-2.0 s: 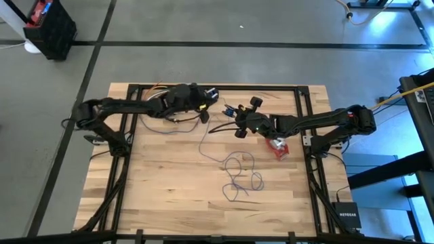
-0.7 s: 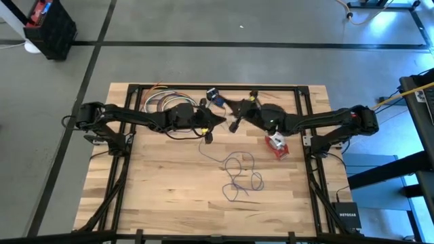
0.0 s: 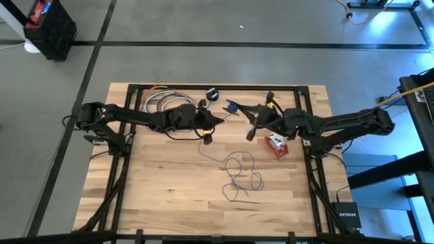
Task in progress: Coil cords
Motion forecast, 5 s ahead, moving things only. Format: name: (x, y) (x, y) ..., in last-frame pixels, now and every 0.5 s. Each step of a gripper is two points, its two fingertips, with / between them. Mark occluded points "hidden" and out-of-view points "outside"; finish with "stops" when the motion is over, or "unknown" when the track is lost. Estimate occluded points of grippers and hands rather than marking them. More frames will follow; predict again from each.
blue wire spool: (232, 108) (232, 110) (232, 110) (232, 110) (232, 110) (232, 110) (234, 118) (232, 121) (226, 116) (218, 114) (222, 112)
robot's left gripper: (224, 120)/(224, 120) (223, 120)/(224, 123) (227, 123)/(227, 128) (232, 128)/(231, 132) (233, 130)/(233, 135) (235, 132)/(235, 132) (224, 120)/(224, 120) (216, 119)/(217, 120) (223, 127)/(223, 128) (226, 126)/(226, 126) (227, 126)/(227, 126)
robot's right gripper: (237, 108)/(238, 107) (238, 109)/(238, 109) (238, 109)/(238, 109) (238, 110)/(238, 109) (238, 109)/(238, 109) (238, 110)/(238, 109) (239, 116)/(239, 116) (237, 120)/(237, 120) (231, 115)/(231, 114) (222, 110)/(223, 110) (229, 109)/(230, 109)

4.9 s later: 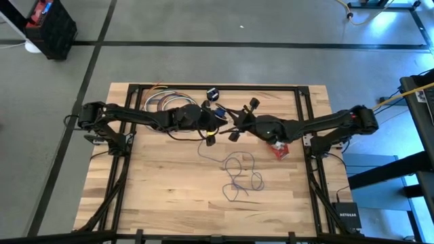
blue wire spool: (220, 113) (229, 109) (230, 120) (232, 126) (226, 120) (223, 115) (222, 113) (223, 113) (233, 113) (242, 108) (242, 116)
robot's left gripper: (226, 126)/(226, 126) (227, 126)/(227, 126) (225, 123)/(225, 123) (219, 118)/(219, 119) (221, 125)/(221, 125) (227, 126)/(227, 127) (231, 125)/(231, 125) (232, 123)/(232, 123) (231, 123)/(231, 124) (231, 123)/(231, 124) (223, 117)/(223, 117)
robot's right gripper: (227, 108)/(227, 108) (236, 107)/(236, 107) (236, 119)/(236, 118) (240, 125)/(240, 125) (232, 116)/(233, 115) (226, 110)/(226, 110) (226, 108)/(226, 107) (224, 109)/(224, 108) (233, 109)/(233, 108) (240, 105)/(241, 104) (240, 117)/(240, 116)

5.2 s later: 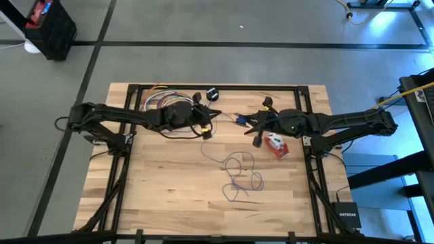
blue wire spool: (241, 120) (234, 119) (228, 113) (223, 110) (223, 109) (230, 107) (241, 104) stops
robot's left gripper: (221, 112)/(221, 112) (216, 113)/(216, 113) (218, 120)/(218, 120) (227, 120)/(227, 120) (229, 125)/(229, 125) (227, 124)/(227, 125) (227, 125)/(227, 125) (224, 118)/(224, 118) (235, 130)/(235, 136) (245, 131)/(244, 139) (246, 132)/(246, 138)
robot's right gripper: (241, 118)/(241, 117) (237, 116)/(238, 115) (229, 108)/(229, 107) (225, 108)/(226, 107) (223, 107)/(223, 106) (227, 106)/(227, 105) (242, 97)/(242, 96) (240, 105)/(241, 104) stops

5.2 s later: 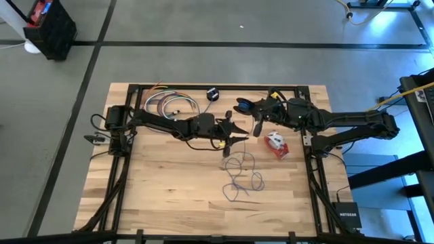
blue wire spool: (243, 106) (243, 108) (240, 110) (231, 116) (227, 118) (227, 118) (223, 116) (218, 115) stops
robot's left gripper: (248, 133)/(248, 137) (242, 128)/(242, 128) (223, 118)/(223, 118) (212, 114)/(212, 114) (207, 113)/(207, 113) (206, 110)/(206, 110) (216, 120)/(216, 120) (223, 125)/(223, 126) (224, 129)/(224, 129) (222, 132)/(222, 133) (221, 132)/(221, 132)
robot's right gripper: (240, 105)/(240, 104) (240, 105)/(240, 104) (238, 110)/(238, 109) (231, 114)/(232, 113) (226, 116)/(226, 115) (229, 116)/(229, 115) (224, 110)/(224, 110) (217, 110)/(218, 109) stops

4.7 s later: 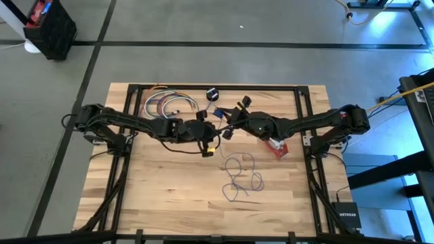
blue wire spool: (218, 113) (218, 113) (218, 113) (218, 113) (218, 113) (218, 113) (218, 113) (219, 113) (220, 117) (221, 121) (221, 124)
robot's right gripper: (219, 109)/(220, 108) (219, 109)/(220, 108) (219, 109)/(220, 108) (219, 109)/(220, 108) (219, 109)/(220, 108) (219, 109)/(220, 108) (218, 109)/(219, 108) (214, 110)/(215, 110) (217, 115)/(217, 114) (219, 118)/(220, 117) (221, 124)/(221, 122)

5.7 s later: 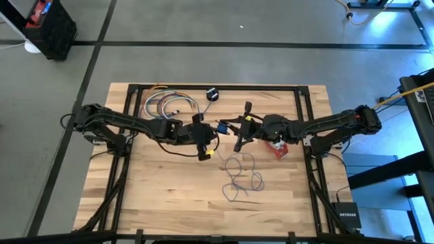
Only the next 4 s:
robot's left gripper: (216, 135)/(216, 135) (217, 135)/(217, 135) (216, 135)/(216, 135) (214, 135)/(214, 135) (215, 131)/(215, 131) (210, 126)/(210, 127) (209, 124)/(210, 130) (216, 133)/(216, 140) (219, 135)/(218, 142)

